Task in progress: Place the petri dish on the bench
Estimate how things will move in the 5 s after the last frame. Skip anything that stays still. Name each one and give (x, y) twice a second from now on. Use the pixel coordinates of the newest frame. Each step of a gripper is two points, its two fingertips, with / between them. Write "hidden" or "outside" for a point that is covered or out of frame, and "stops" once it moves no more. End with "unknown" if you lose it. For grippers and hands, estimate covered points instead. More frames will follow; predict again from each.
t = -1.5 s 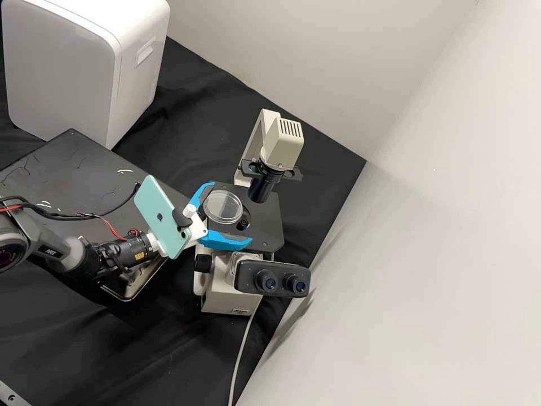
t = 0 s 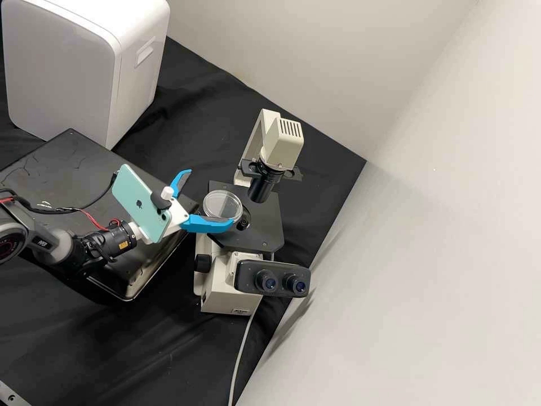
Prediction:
clear petri dish: (222, 207) (222, 207) (222, 207) (222, 207) (222, 207) (224, 208) (230, 211) (233, 213) (239, 218) (244, 224) (247, 226)
blue two-finger gripper: (191, 171)/(233, 221) (195, 173)/(236, 224) (198, 175)/(238, 227) (203, 179)/(242, 230) (207, 181)/(246, 232) (215, 184)/(251, 238) (221, 187)/(254, 241) (225, 189)/(255, 239) (231, 195)/(256, 239) (239, 200)/(257, 239) (243, 203)/(258, 239)

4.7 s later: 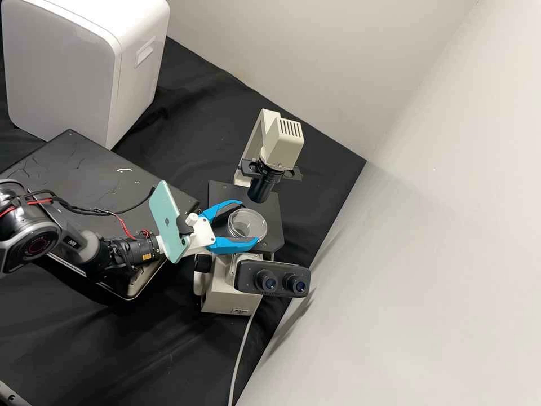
clear petri dish: (247, 226) (247, 226) (238, 220) (227, 212) (217, 204) (205, 197) (192, 193) (169, 181) (159, 182) (158, 190) (156, 199)
blue two-finger gripper: (243, 203)/(258, 239) (243, 203)/(258, 239) (232, 197)/(250, 233) (220, 190)/(241, 224) (208, 182)/(232, 215) (195, 176)/(221, 207) (181, 172)/(209, 204) (157, 160)/(188, 192) (146, 162)/(178, 192) (146, 170)/(176, 200) (145, 179)/(174, 208)

